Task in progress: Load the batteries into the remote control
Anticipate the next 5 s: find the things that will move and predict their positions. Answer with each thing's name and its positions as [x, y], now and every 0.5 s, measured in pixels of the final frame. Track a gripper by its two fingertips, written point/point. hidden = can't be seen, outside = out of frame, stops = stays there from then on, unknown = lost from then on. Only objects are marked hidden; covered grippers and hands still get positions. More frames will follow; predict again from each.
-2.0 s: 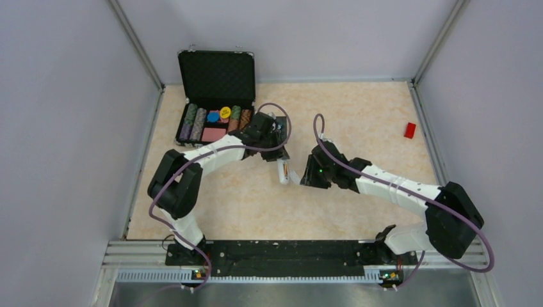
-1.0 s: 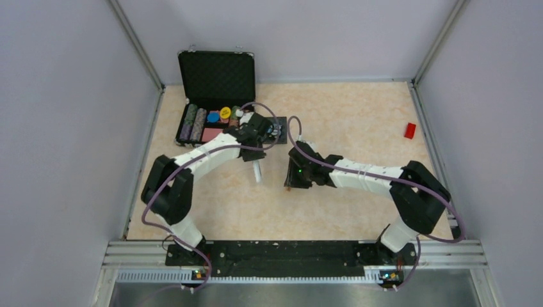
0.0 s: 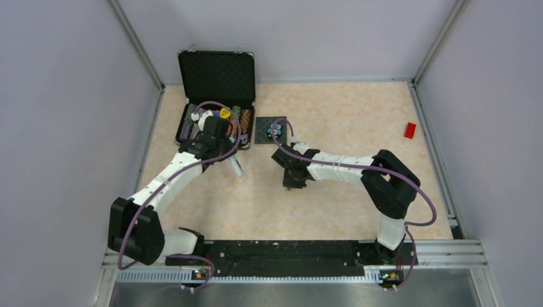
white remote control: [235, 164] [236, 164] [271, 165] [289, 165] [292, 164] [293, 164] [294, 164] [294, 164] [294, 164] [295, 161] [295, 156]
orange battery: [289, 186] [289, 186] [291, 179] [296, 176] [297, 175] [296, 174] [297, 172] [297, 170] [298, 169] [297, 166] [297, 161]
robot's left gripper: [228, 152]/[233, 150] [231, 153]/[235, 150] [276, 154]/[278, 152] [298, 153]/[299, 152] [299, 152]/[301, 151] [299, 152]/[301, 151] [300, 153]/[301, 151] [300, 152]/[301, 149] [299, 152]/[301, 150] [301, 150]/[302, 147] [302, 145]/[302, 141]
robot's right gripper: [288, 186]/[291, 186] [289, 186]/[289, 186] [290, 178]/[290, 178] [295, 178]/[296, 178] [296, 174]/[297, 174] [295, 173]/[296, 173] [295, 171]/[297, 171] [288, 168]/[297, 167] [295, 164]/[300, 164] [302, 167]/[317, 166] [298, 160]/[310, 160]

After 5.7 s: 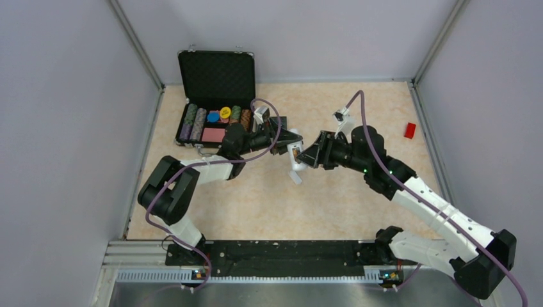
orange battery: [296, 153] [296, 153] [297, 153] [297, 153] [297, 153] [298, 153] [298, 153] [299, 153] [298, 153] [298, 153] [292, 173]

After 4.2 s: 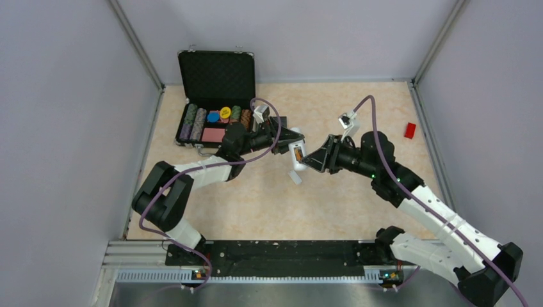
white remote control: [298, 149] [297, 149] [297, 150] [296, 153] [264, 160] [253, 160] [249, 154] [259, 150] [276, 158] [284, 169] [287, 168]
orange battery: [298, 153] [298, 153] [288, 186] [274, 223] [278, 235] stops
robot's left gripper: [304, 140]/[304, 136] [304, 140]/[304, 136] [303, 141]/[304, 137] [301, 144]/[302, 141] [263, 147]/[266, 145] [251, 150]/[254, 149] [253, 142]/[255, 141] [251, 133]/[255, 132] [267, 147]/[272, 153] [280, 174]/[281, 179] [282, 170]/[284, 177]
robot's right gripper: [302, 159]/[307, 158] [300, 159]/[305, 158] [301, 159]/[305, 159] [301, 158]/[306, 159] [292, 179]/[299, 175] [266, 180]/[277, 172] [249, 169]/[254, 163] [254, 162]/[254, 162] [281, 175]/[281, 174] [291, 183]/[291, 181] [293, 184]/[293, 182]

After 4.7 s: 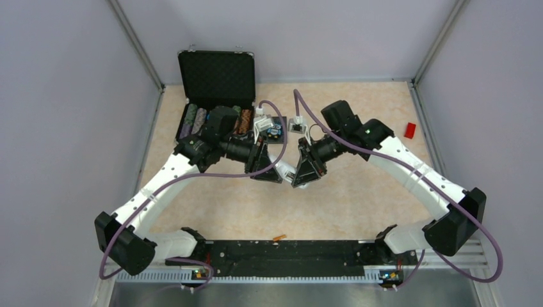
white remote control: [287, 172] [287, 164] [280, 156] [227, 142] [208, 150] [204, 150] [207, 152] [219, 146] [233, 137] [228, 131] [223, 128]
orange battery: [279, 237] [279, 237] [279, 237] [279, 237] [279, 237] hidden hidden hidden [272, 146] [247, 118] [235, 112]
robot's left gripper: [280, 175]/[282, 180] [284, 171]/[284, 174] [275, 155]/[277, 156] [222, 146]/[225, 143] [205, 154]/[208, 150] [202, 154]/[205, 150] [205, 155]/[208, 152] [214, 152]/[216, 149] [228, 141]/[229, 139] [226, 134]/[224, 132] [221, 132]/[219, 129]
robot's right gripper: [292, 183]/[292, 181] [293, 185]/[293, 183] [291, 163]/[299, 151] [281, 206]/[289, 195] [280, 243]/[284, 229] [278, 239]/[279, 230] [275, 238]/[277, 231] [277, 220]/[277, 219] [274, 143]/[274, 143] [248, 112]/[248, 112] [232, 110]/[232, 110]

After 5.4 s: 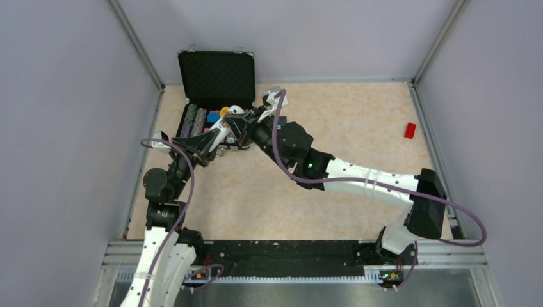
white remote control: [222, 126] [222, 126] [222, 126] [219, 123] [223, 128] [227, 134] [228, 140] [230, 142] [230, 142] [230, 143] [234, 146]
orange battery: hidden hidden hidden [225, 115] [228, 120] [232, 127] [234, 135] [237, 136] [237, 136] [237, 138] [240, 142]
robot's left gripper: [220, 131]/[217, 128] [220, 131]/[217, 128] [219, 131]/[217, 128] [216, 127]/[213, 125] [217, 132]/[215, 129] [224, 139]/[223, 137] [227, 144]/[226, 141] [228, 144]/[227, 141] [228, 144]/[226, 140] [228, 146]/[227, 142] [229, 148]/[228, 145]
robot's right gripper: [225, 116]/[226, 116] [227, 111]/[229, 110] [228, 114]/[231, 113] [229, 122]/[232, 121] [234, 122]/[243, 119] [233, 110]/[248, 102] [235, 131]/[244, 127] [239, 130]/[242, 129] [240, 128]/[240, 128] [240, 132]/[240, 132] [241, 138]/[250, 133]

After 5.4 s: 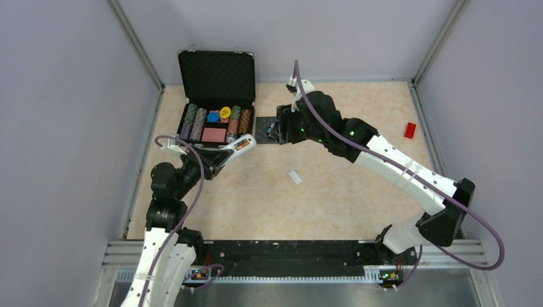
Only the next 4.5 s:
white remote control: [237, 148] [238, 159] [233, 157] [231, 155] [231, 154] [233, 154] [237, 151] [249, 143] [260, 137] [259, 135]
orange battery: [242, 145] [245, 156] [239, 155] [236, 153] [236, 153] [238, 152] [242, 149] [256, 141] [266, 135] hidden
white battery cover: [294, 177] [294, 177] [294, 177] [296, 176] [297, 175] [297, 171] [296, 156] [278, 125] [268, 125] [266, 130]
robot's left gripper: [231, 153]/[232, 150] [234, 164]/[237, 161] [226, 161]/[229, 158] [225, 160]/[228, 157] [226, 159]/[228, 157] [225, 159]/[228, 156] [230, 156]/[232, 153] [243, 144]/[244, 142] [254, 138]/[253, 135] [254, 134]/[253, 132]
robot's right gripper: [271, 133]/[284, 129] [292, 174]/[302, 171] [288, 166]/[292, 167] [292, 170]/[295, 172] [291, 170]/[293, 171] [291, 170]/[291, 170] [292, 151]/[292, 151] [273, 118]/[273, 118] [261, 118]/[261, 118] [260, 129]/[260, 129]

